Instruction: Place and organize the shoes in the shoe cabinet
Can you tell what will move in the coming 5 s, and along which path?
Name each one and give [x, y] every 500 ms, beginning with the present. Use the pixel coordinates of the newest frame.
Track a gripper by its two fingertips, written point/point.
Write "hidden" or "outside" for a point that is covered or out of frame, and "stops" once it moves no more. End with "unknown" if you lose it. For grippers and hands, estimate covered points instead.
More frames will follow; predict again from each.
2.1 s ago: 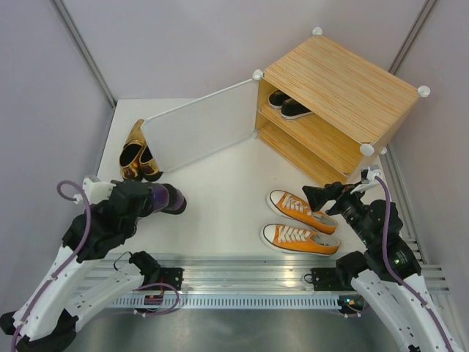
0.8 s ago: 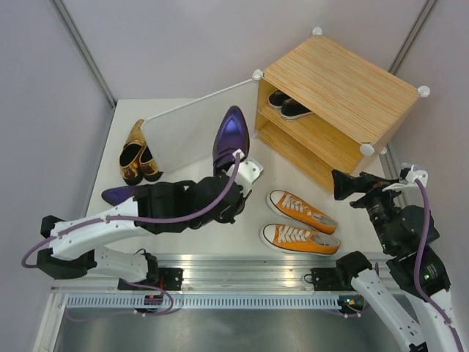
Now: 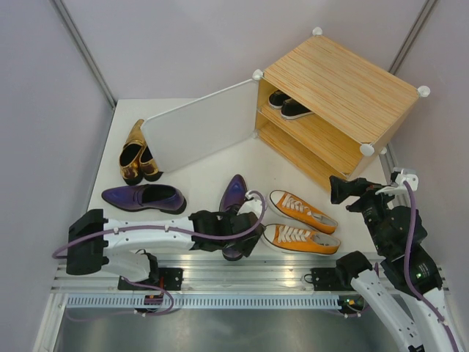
purple loafer: [234, 217] [235, 217] [235, 217] [235, 217] [237, 216] [237, 216] [237, 216] [237, 216] [235, 215] [237, 216] [243, 209]
robot's left gripper: [235, 232]/[252, 244] [225, 233]/[247, 239] [217, 249]/[243, 255] [221, 244]/[246, 249] [222, 239]/[241, 249] [221, 241]/[245, 251] [221, 244]/[243, 248] [221, 243]/[243, 247] [217, 241]/[237, 243] [216, 242]/[236, 245] [224, 238]/[241, 243]
robot's right gripper: [333, 176]/[358, 179] [331, 178]/[356, 180] [329, 180]/[354, 182] [327, 181]/[352, 182] [327, 181]/[352, 182] [326, 180]/[351, 182] stops

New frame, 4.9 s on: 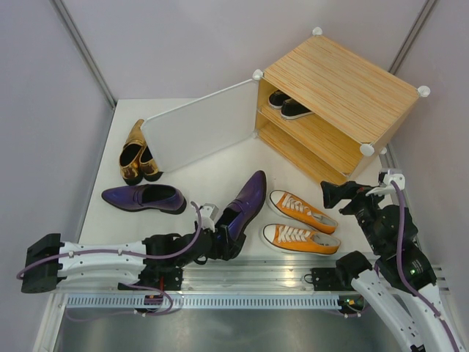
purple loafer: [240, 213] [263, 179] [295, 156] [309, 141] [312, 131] [313, 128] [313, 128] [314, 128] [314, 129] [315, 131] [316, 133]
robot's left gripper: [223, 240]/[239, 244] [242, 209]/[261, 215] [264, 176]/[282, 186] [284, 157]/[301, 167] [286, 140]/[304, 151] [288, 136]/[305, 147] [289, 136]/[306, 147] [294, 126]/[314, 139] [288, 131]/[308, 145] [292, 133]/[301, 140] [293, 133]/[303, 140]
robot's right gripper: [324, 181]/[348, 182] [335, 175]/[361, 179] [348, 173]/[375, 180] [356, 175]/[383, 182] [356, 177]/[383, 184] [352, 177]/[379, 185] stops

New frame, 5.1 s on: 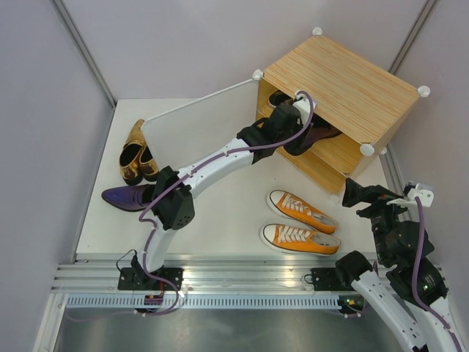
purple loafer: [316, 133] [319, 131] [322, 129] [324, 128] [325, 128] [325, 128] [325, 128] [326, 128] [328, 128] stops
robot's left gripper: [293, 133]/[304, 140] [297, 132]/[309, 137] [300, 129]/[311, 133] [302, 127]/[319, 131] [295, 127]/[318, 134] [298, 134]/[319, 147] [296, 138]/[316, 151] [300, 136]/[318, 149] [303, 137]/[317, 148] [308, 136]/[322, 147] [309, 136]/[325, 144]
robot's right gripper: [349, 178]/[376, 184] [348, 178]/[375, 184] [348, 178]/[375, 184] [348, 178]/[375, 184] [347, 178]/[374, 184] [346, 178]/[373, 183] [344, 177]/[371, 183] [342, 176]/[370, 182] [339, 176]/[368, 183] stops

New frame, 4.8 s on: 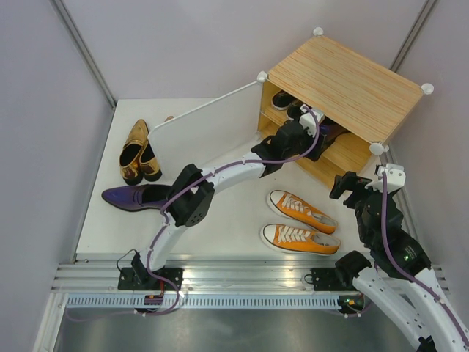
robot's left gripper: [310, 136]/[325, 146] [309, 136]/[326, 143] [308, 135]/[326, 141] [304, 133]/[323, 139] [301, 136]/[321, 145] [280, 144]/[301, 155] [201, 181]/[222, 177] [170, 206]/[189, 194] [163, 202]/[181, 188] [170, 212]/[181, 205] [173, 212]/[179, 207]
robot's right gripper: [338, 176]/[366, 182] [337, 176]/[366, 182] [337, 176]/[365, 182] [337, 176]/[365, 182] [339, 176]/[367, 183] [344, 170]/[371, 178] [331, 170]/[356, 174] [324, 177]/[348, 180] [323, 178]/[347, 180] stops

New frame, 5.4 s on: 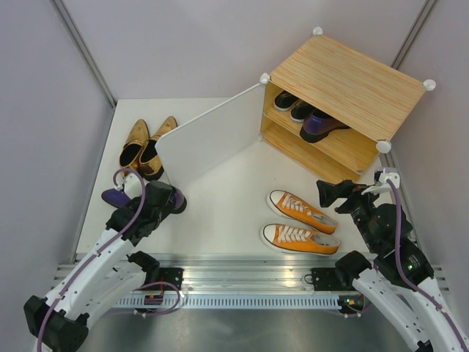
purple loafer: [145, 198] [145, 198] [145, 198] [147, 197] [149, 200] [149, 200] [131, 170] [131, 125] [142, 103] [184, 118] [222, 147]
robot's left gripper: [161, 209]/[169, 202] [152, 209]/[161, 198] [157, 205]/[166, 194] [163, 204]/[166, 200] [162, 210]/[162, 210] [157, 221]/[157, 221] [138, 194]/[138, 194] [128, 153]/[128, 153] [129, 133]/[129, 133] [157, 125]/[157, 125] [216, 172]/[216, 172]
robot's right gripper: [319, 180]/[343, 182] [318, 182]/[341, 182] [318, 182]/[341, 182] [318, 182]/[341, 182] [318, 182]/[341, 183] [318, 182]/[341, 183] [318, 183]/[341, 183] [320, 182]/[343, 183] [321, 179]/[345, 181] [318, 176]/[342, 178] [332, 171]/[357, 174]

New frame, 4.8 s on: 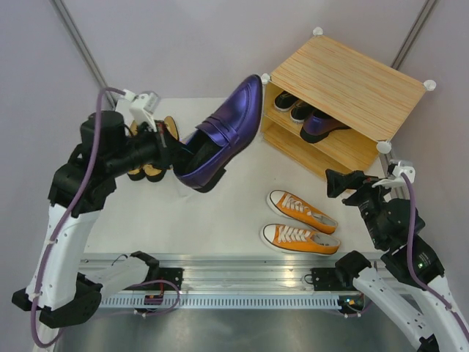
purple loafer: [220, 136] [227, 169] [234, 203] [229, 212] stops
robot's left gripper: [193, 150]/[193, 150] [217, 197]/[217, 197] [216, 205]/[216, 205] [211, 203]/[222, 204] [206, 211]/[230, 215] [213, 225]/[237, 233] [210, 220]/[236, 229] [195, 229]/[221, 236] [205, 229]/[229, 236] [209, 228]/[232, 236] [210, 229]/[231, 237]
robot's right gripper: [329, 169]/[353, 172] [337, 174]/[362, 178] [333, 177]/[359, 181] stops

